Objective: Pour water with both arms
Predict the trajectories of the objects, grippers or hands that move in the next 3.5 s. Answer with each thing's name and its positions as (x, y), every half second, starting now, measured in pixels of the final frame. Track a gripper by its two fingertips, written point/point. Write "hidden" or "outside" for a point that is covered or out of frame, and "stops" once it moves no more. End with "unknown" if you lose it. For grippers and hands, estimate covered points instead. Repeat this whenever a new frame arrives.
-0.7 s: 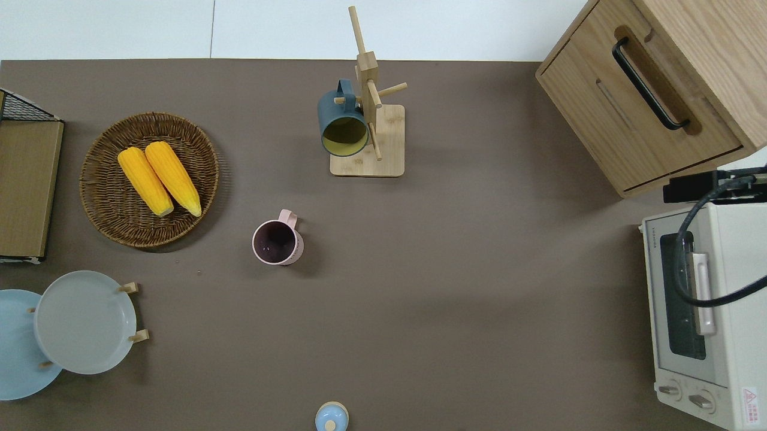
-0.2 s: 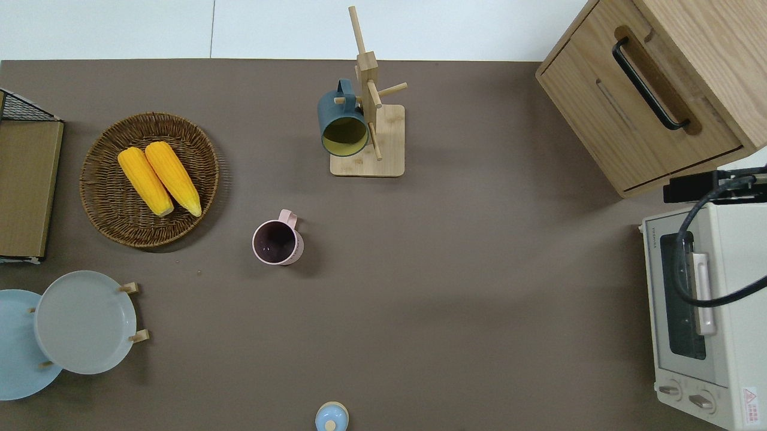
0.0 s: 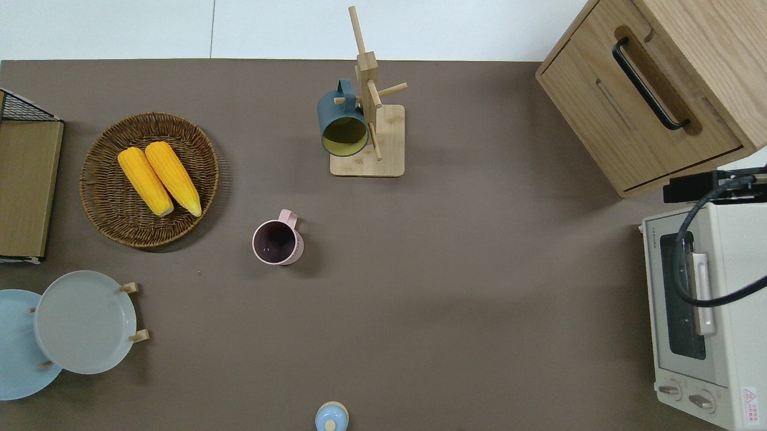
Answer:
left gripper: outside outside outside outside outside outside (79, 207)/(78, 201) (109, 213)/(109, 207)

